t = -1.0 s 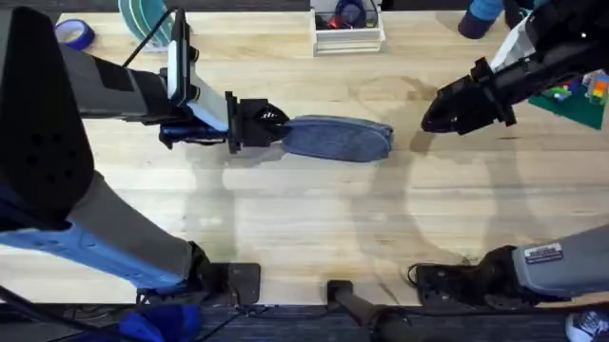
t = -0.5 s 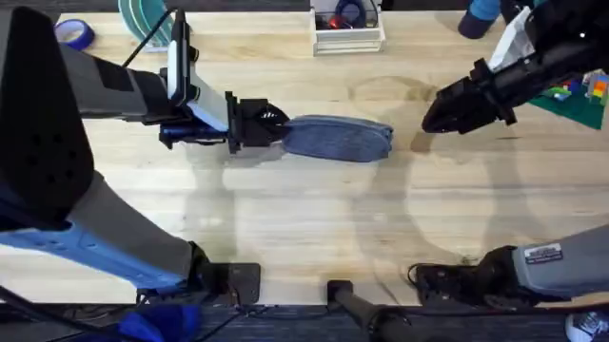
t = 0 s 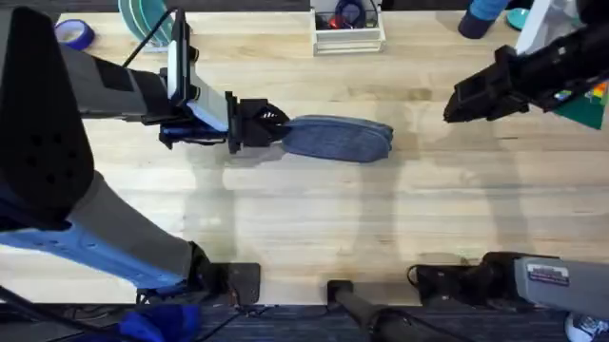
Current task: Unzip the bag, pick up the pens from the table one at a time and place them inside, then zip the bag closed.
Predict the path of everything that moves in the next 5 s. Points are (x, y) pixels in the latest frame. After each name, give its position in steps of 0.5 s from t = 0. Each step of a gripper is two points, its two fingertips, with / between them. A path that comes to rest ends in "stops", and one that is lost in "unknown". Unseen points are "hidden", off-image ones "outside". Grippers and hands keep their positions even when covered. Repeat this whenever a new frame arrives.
robot's right gripper: (448, 115)/(448, 115) (447, 106)/(470, 111) (443, 117)/(475, 102) (448, 129)/(472, 92) (447, 146)/(452, 97) (436, 153)/(433, 104) (428, 151)/(423, 105) (405, 157)/(403, 115) (392, 154)/(392, 129) (389, 158)/(389, 130) (387, 147)/(387, 146)

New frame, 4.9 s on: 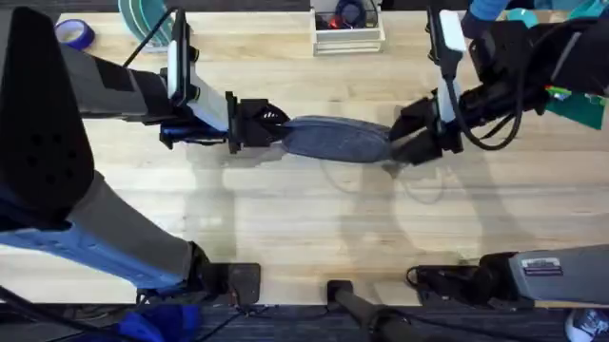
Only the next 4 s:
robot's left gripper: (290, 123)/(290, 123) (290, 123)/(290, 123) (291, 123)/(291, 123) (291, 123)/(291, 123) (291, 124)/(291, 124) (291, 124)/(291, 124) (291, 124)/(291, 125) (289, 106)/(294, 145) (288, 104)/(294, 144)
robot's right gripper: (387, 153)/(387, 140) (389, 144)/(389, 144) (395, 140)/(395, 140) (397, 141)/(397, 140) (403, 143)/(403, 143) (416, 148)/(416, 148) (420, 167)/(427, 133) (420, 169)/(427, 136) (408, 161)/(425, 137)

